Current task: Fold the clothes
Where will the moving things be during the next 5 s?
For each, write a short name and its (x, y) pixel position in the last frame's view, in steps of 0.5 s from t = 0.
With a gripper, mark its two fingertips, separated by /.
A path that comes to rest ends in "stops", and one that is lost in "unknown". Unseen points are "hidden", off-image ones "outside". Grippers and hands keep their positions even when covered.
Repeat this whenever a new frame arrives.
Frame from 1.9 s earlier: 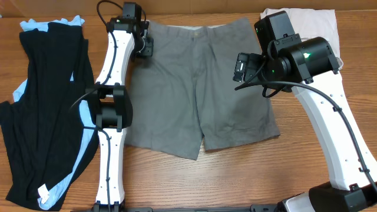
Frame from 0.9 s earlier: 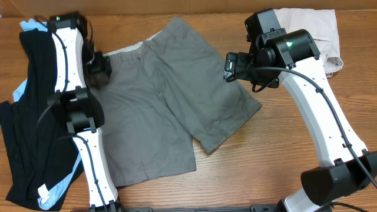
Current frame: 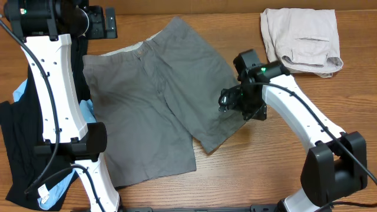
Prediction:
grey shorts: (161, 104) (161, 104) (161, 104) (161, 104) (161, 104) (161, 104) (161, 104) (164, 102) (169, 99) (176, 96) (177, 95)
robot's left gripper: (79, 30)/(115, 27) (85, 26)/(120, 24) (93, 28)/(126, 26) (96, 27)/(129, 25) (105, 20)/(137, 19) (124, 22)/(153, 24) (131, 28)/(159, 31) (131, 29)/(158, 32) (131, 28)/(158, 32) (131, 16)/(159, 20) (136, 14)/(163, 20)
robot's right gripper: (222, 110)/(249, 116) (234, 109)/(234, 109) (231, 107)/(231, 107) (239, 107)/(239, 107) (243, 87)/(243, 87) (240, 73)/(254, 77) (235, 88)/(248, 90) (234, 92)/(235, 92) (238, 77)/(238, 77) (253, 50)/(253, 50) (246, 38)/(270, 45)

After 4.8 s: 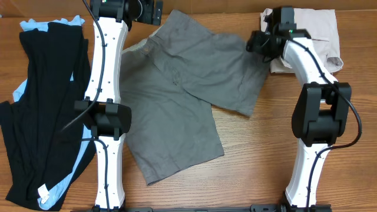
grey shorts: (177, 95) (177, 95) (174, 96) (162, 96) (158, 97) (157, 97) (157, 97) (157, 97) (159, 96) (169, 96) (181, 94)
robot's left gripper: (131, 7)/(160, 12) (144, 37)/(166, 44) (135, 44)/(158, 51) (109, 65)/(133, 59) (100, 71)/(123, 61) (91, 9)/(124, 3) (64, 8)/(105, 5) (61, 14)/(101, 10) (74, 25)/(110, 21) (78, 29)/(113, 25) (78, 28)/(113, 24)
robot's right gripper: (247, 43)/(264, 48) (247, 39)/(271, 46) (238, 46)/(263, 52) (236, 47)/(261, 53) (237, 47)/(261, 56) (240, 43)/(271, 52) (205, 81)/(238, 83) (199, 127)/(226, 125) (204, 141)/(214, 140) (210, 142)/(210, 142) (248, 126)/(248, 126)

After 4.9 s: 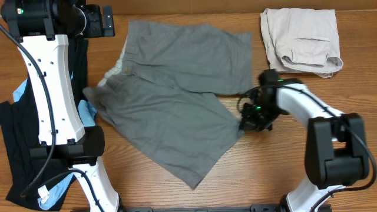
grey shorts: (177, 95) (195, 90) (197, 88) (197, 88) (197, 88) (197, 88) (189, 87) (178, 86) (175, 86) stops
robot's left gripper: (77, 28)/(113, 24) (84, 34)/(118, 31) (100, 20)/(130, 23) (154, 57)/(168, 64) (150, 66)/(158, 69) (148, 73)/(148, 73) (127, 77)/(127, 77) (111, 62)/(129, 58) (95, 33)/(128, 30) (84, 66)/(123, 62) (87, 106)/(122, 98)
robot's right gripper: (241, 129)/(241, 129) (267, 96)/(267, 96) (263, 82)/(283, 90) (261, 71)/(284, 79) (258, 71)/(280, 79) (254, 68)/(277, 75) (246, 66)/(269, 72) (249, 45)/(275, 57) (271, 67)/(301, 82) (261, 101)/(294, 116) (235, 127)/(264, 144)

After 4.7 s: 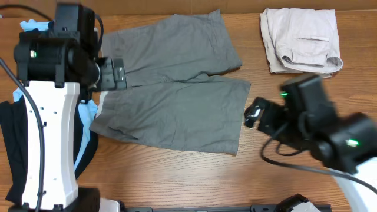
grey shorts: (174, 86) (174, 86) (174, 86) (174, 86) (174, 86) (174, 86) (174, 87) (176, 85) (177, 83) (178, 89) (180, 97)
robot's left gripper: (81, 86)/(119, 80) (95, 115)/(128, 107) (104, 132)/(133, 122) (95, 136)/(109, 119) (104, 129)/(104, 129) (106, 132)/(106, 132) (108, 140)/(108, 139) (110, 140)/(110, 140) (100, 117)/(100, 117) (94, 125)/(94, 125) (94, 127)/(94, 127)
robot's right gripper: (245, 114)/(277, 128) (236, 130)/(264, 148) (232, 142)/(258, 160) (225, 141)/(252, 154) (222, 144)/(249, 157) (217, 145)/(240, 158) (230, 146)/(235, 149) (238, 147)/(238, 147) (247, 138)/(247, 138) (270, 128)/(270, 128) (253, 81)/(253, 81)

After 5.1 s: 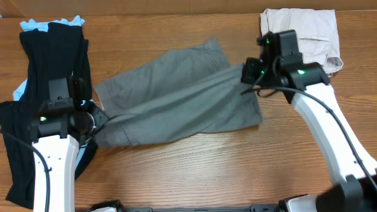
grey shorts: (181, 98) (176, 90) (171, 87) (169, 87) (171, 88) (173, 89) (178, 91) (191, 96) (199, 98) stops
robot's left gripper: (95, 125)/(95, 125) (90, 101)/(90, 101) (93, 86)/(93, 86) (79, 96)/(99, 76) (80, 86)/(107, 71) (83, 83)/(109, 70) (105, 76)/(133, 67) (116, 88)/(145, 81) (104, 91)/(132, 87) (113, 98)/(124, 96) (120, 102)/(137, 98)
robot's right gripper: (246, 72)/(247, 72) (232, 38)/(232, 38) (223, 43)/(223, 43) (221, 46)/(244, 51) (229, 63)/(234, 63) (218, 86)/(222, 86) (237, 102)/(240, 103) (251, 117)/(254, 118) (252, 95)/(272, 100) (259, 89)/(259, 89) (255, 98)/(255, 98)

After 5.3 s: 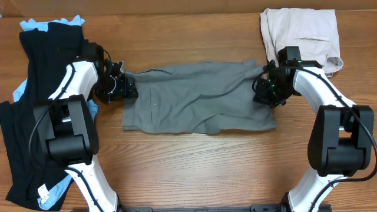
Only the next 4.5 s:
grey shorts: (199, 98) (206, 99) (208, 99) (187, 98) (166, 97) (167, 97) (189, 101) (199, 105) (198, 104) (195, 102)
robot's left gripper: (120, 98)/(138, 95) (142, 93)/(151, 92) (146, 98)/(147, 98) (123, 86)/(124, 86) (115, 70)/(115, 70) (116, 70)/(117, 70) (166, 70)/(167, 70) (201, 80)/(211, 82) (190, 80)/(218, 85) (109, 42)/(139, 33)
robot's right gripper: (255, 100)/(256, 100) (255, 102)/(256, 102) (254, 103)/(255, 103) (247, 102)/(247, 102) (230, 100)/(230, 100) (224, 105)/(225, 105) (226, 105)/(226, 105) (227, 105)/(227, 105) (259, 67)/(273, 78) (224, 96)/(245, 102)

